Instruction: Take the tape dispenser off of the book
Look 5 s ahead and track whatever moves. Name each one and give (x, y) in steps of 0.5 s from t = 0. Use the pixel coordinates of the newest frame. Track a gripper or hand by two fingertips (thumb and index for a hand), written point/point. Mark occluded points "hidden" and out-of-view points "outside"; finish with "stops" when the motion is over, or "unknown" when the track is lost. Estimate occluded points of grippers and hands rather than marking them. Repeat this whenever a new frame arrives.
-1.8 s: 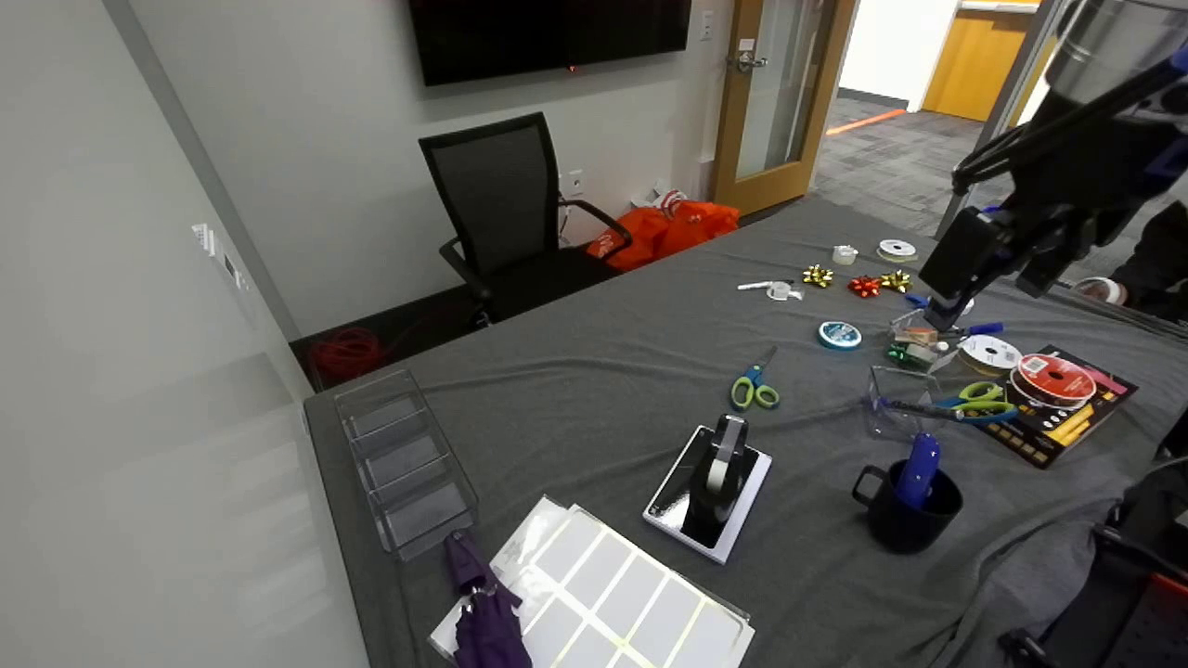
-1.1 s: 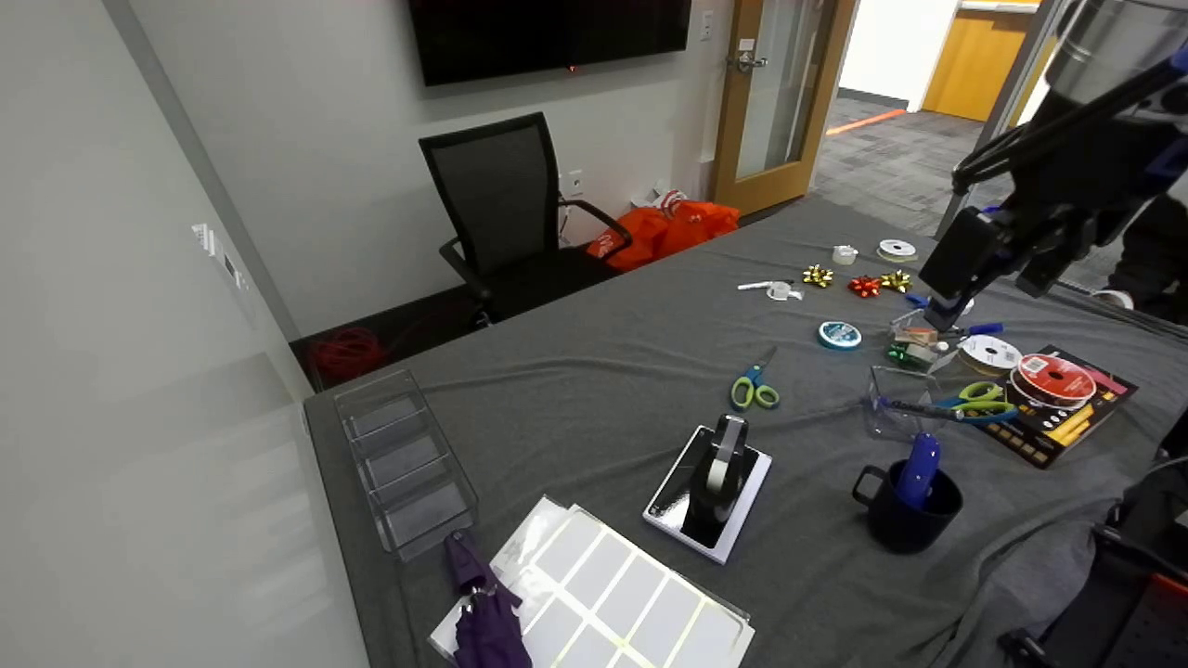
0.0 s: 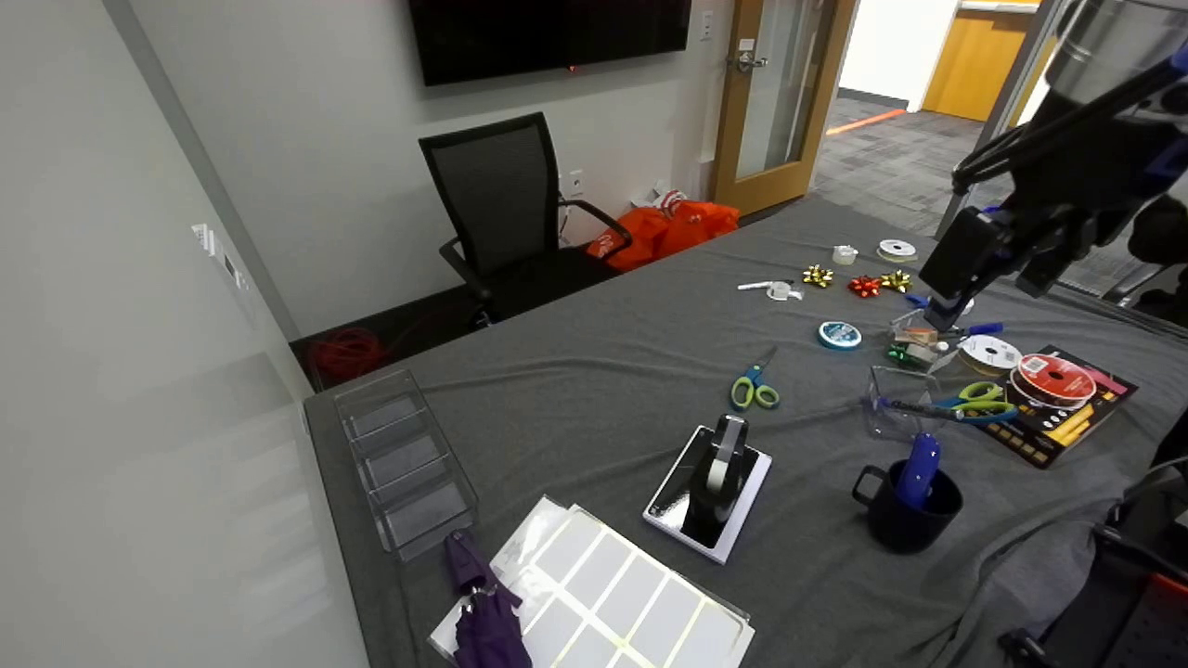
person's hand: outside outside outside outside outside outside outside outside (1145, 243)/(1151, 262) (1121, 264)/(1125, 279) (1124, 268)/(1134, 282)
gripper: (1022, 291)/(939, 322) (1022, 291)/(939, 322) (1022, 291)/(939, 322) (1027, 292)/(939, 319) (1029, 294)/(940, 320) (1013, 444)/(888, 439) (976, 484)/(847, 461) (972, 475)/(844, 449) (882, 387)/(785, 352) (771, 403)/(704, 362) (748, 450)/(687, 410)

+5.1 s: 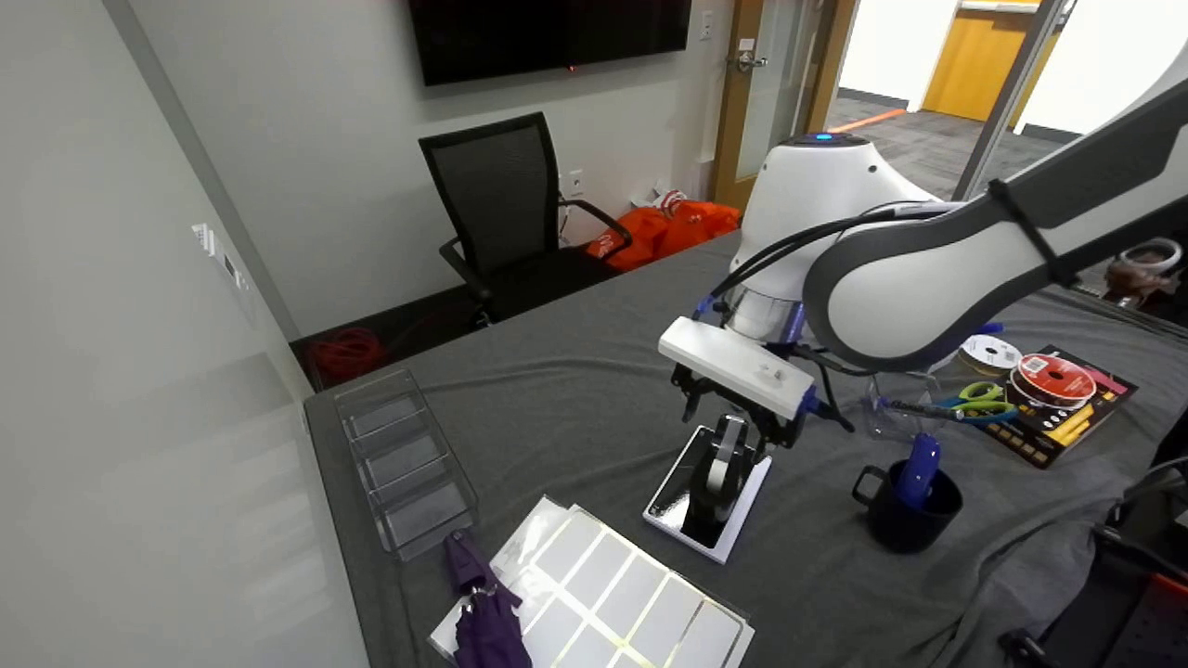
black tape dispenser: (720, 469) (720, 469) (720, 469) (720, 469) (720, 470) (719, 470) (704, 448) (687, 402) (676, 355) stops
person's hand: (1131, 265)/(1142, 280) outside outside outside outside outside outside outside (1040, 213)/(1033, 221) (1043, 223)/(1038, 230) outside
gripper: (751, 456)/(689, 418) (753, 457)/(690, 420) (768, 470)/(707, 439) (753, 495)/(694, 465) (748, 504)/(689, 476) (736, 504)/(696, 485) (728, 496)/(690, 476) (685, 422)/(656, 397) (675, 377)/(658, 352) (670, 373)/(661, 349) (674, 369)/(663, 337)

